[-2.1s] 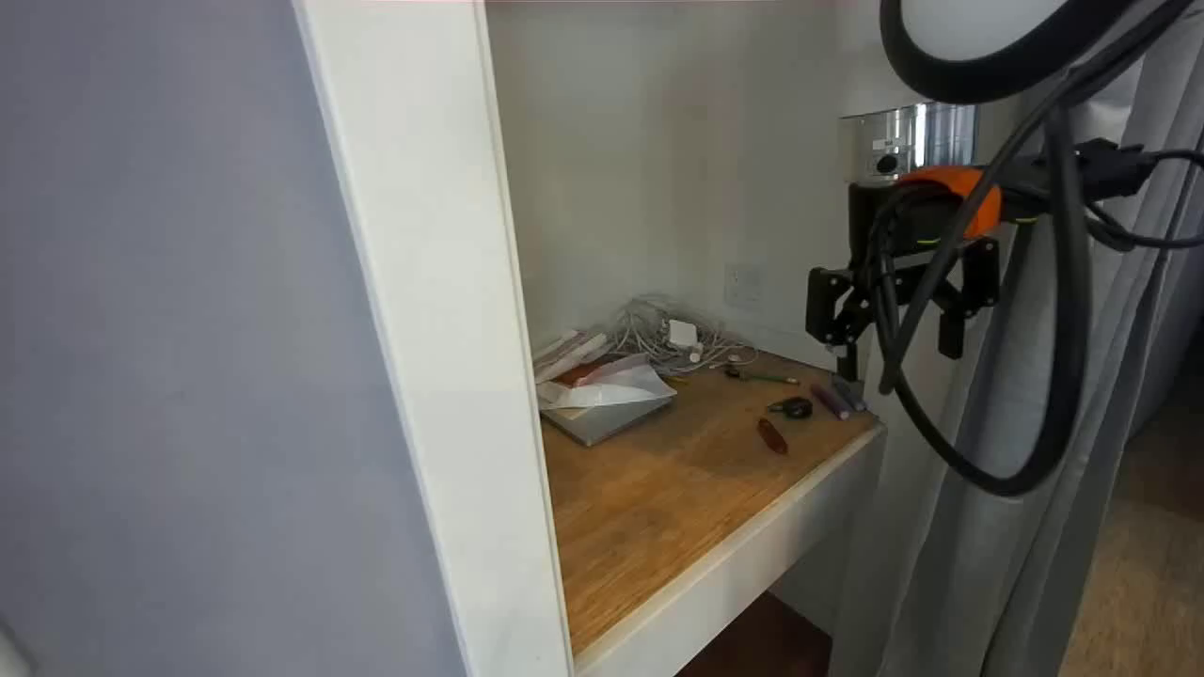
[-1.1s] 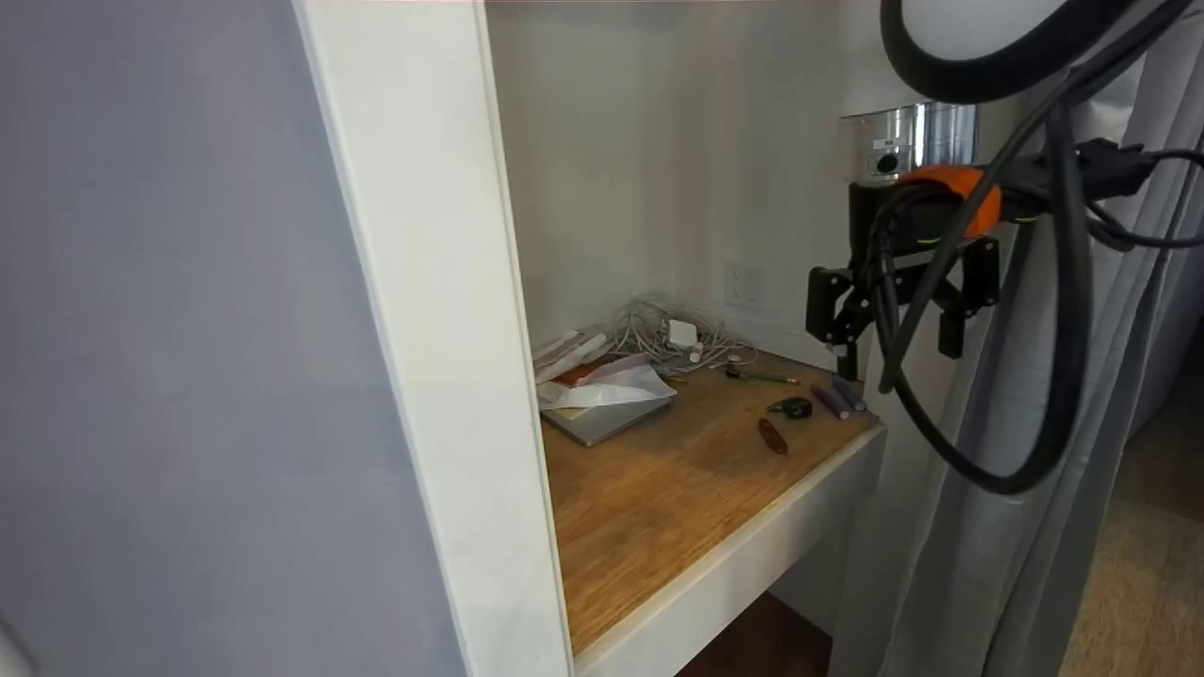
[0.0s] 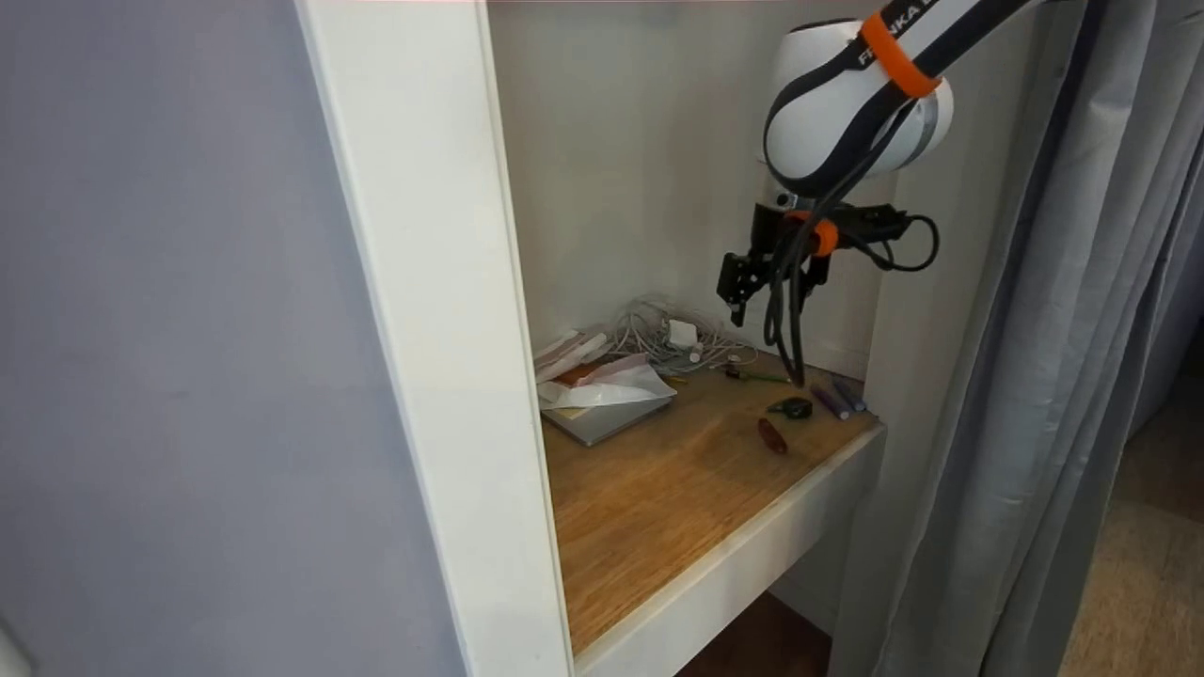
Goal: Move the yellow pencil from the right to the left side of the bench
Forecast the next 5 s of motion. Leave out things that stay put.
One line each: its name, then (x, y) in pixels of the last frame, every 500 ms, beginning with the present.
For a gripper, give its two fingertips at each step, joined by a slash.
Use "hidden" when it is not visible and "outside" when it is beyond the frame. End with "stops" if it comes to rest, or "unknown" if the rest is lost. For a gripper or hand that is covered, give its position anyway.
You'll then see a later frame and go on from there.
gripper: (793, 311)/(739, 322) (771, 319)/(724, 331) (764, 316)/(719, 327) (734, 341)/(697, 350) (712, 349)/(680, 358) (710, 352)/(680, 361) (707, 354)/(677, 363) (697, 364)/(669, 377) (699, 373)/(673, 386) (693, 375)/(674, 384) (680, 378)/(676, 379)

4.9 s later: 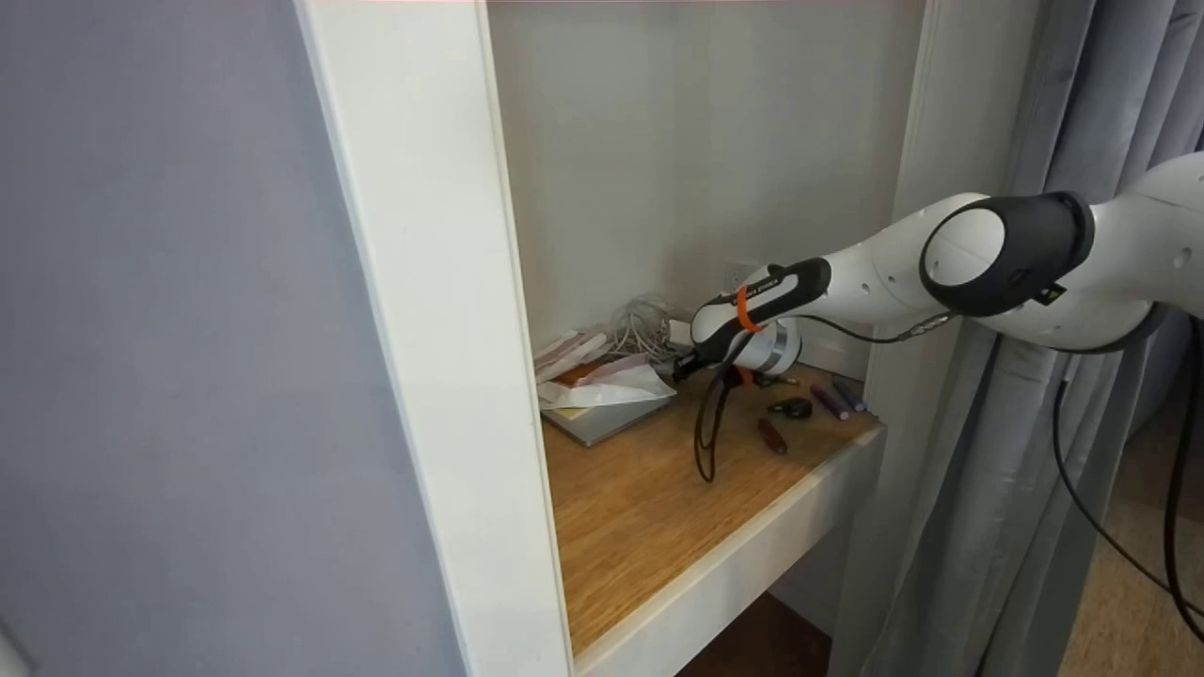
yellow pencil: (653, 380) (656, 380) (674, 380) (692, 385) (694, 383) (684, 375) (639, 379) (614, 388) (623, 413) (625, 452) (613, 468)
gripper: (682, 377)/(676, 380) (678, 379)/(676, 380) (707, 383)/(705, 384) (731, 391)/(730, 392) (723, 389)/(723, 390) (709, 381)/(709, 381) (666, 383)/(666, 384) (649, 390)/(649, 391) (657, 418)/(657, 418) (658, 455)/(658, 456) (644, 468)/(643, 469)

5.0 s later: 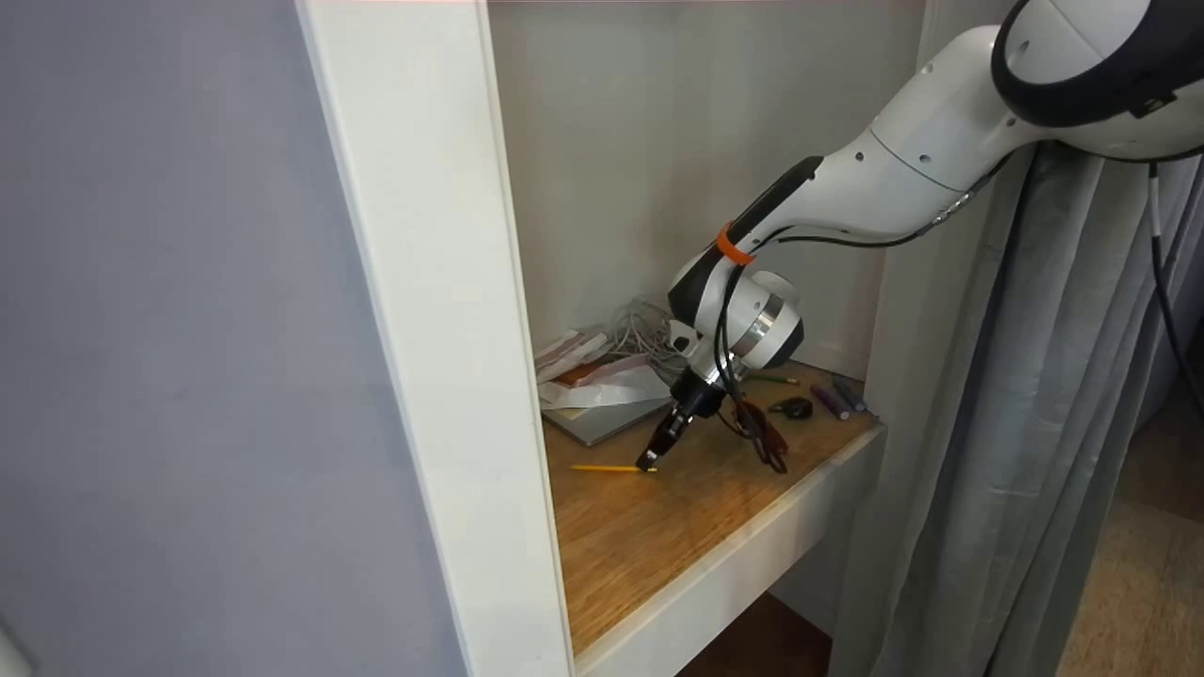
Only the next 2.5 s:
gripper: (644, 468)/(643, 469) (639, 462)/(638, 463) (633, 455)/(629, 462) (651, 414)/(642, 432) (696, 410)/(683, 432) (727, 403)/(696, 426)

